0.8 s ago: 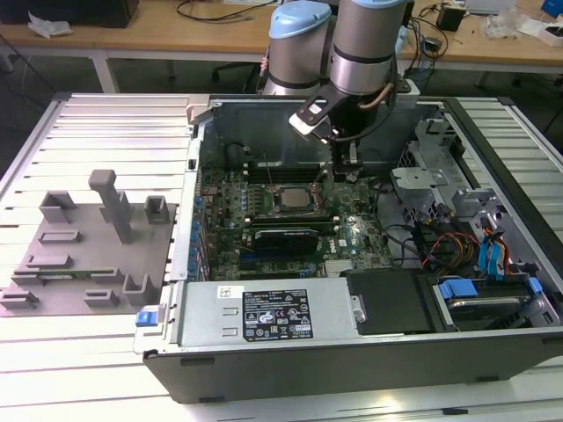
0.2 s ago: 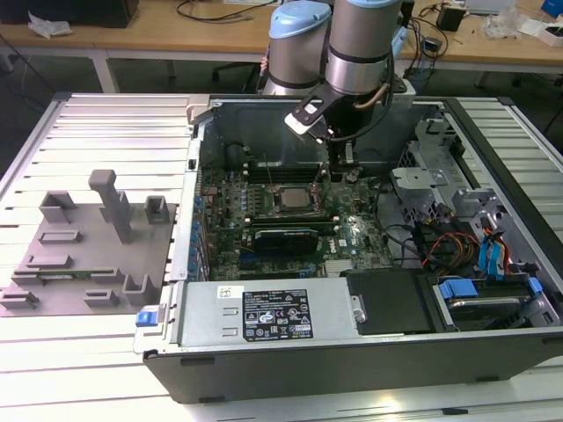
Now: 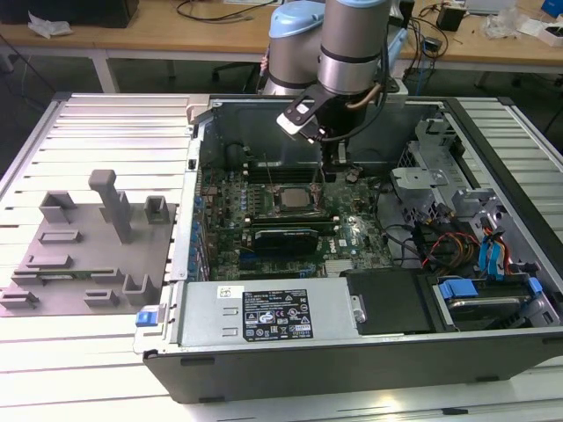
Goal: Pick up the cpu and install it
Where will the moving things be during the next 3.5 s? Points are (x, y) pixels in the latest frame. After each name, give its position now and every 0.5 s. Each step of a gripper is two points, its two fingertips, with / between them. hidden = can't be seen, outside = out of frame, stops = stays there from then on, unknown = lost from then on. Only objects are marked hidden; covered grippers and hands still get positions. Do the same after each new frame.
metal CPU socket load plate: (318, 178) (313, 178) (302, 190) (296, 198) stops
gripper: (331, 181)/(331, 181) (322, 181)/(322, 181) (321, 181)/(321, 181) (320, 181)/(320, 181) (318, 182)/(318, 181) (314, 184)/(314, 183) (309, 186)/(309, 186) (305, 189)/(305, 188)

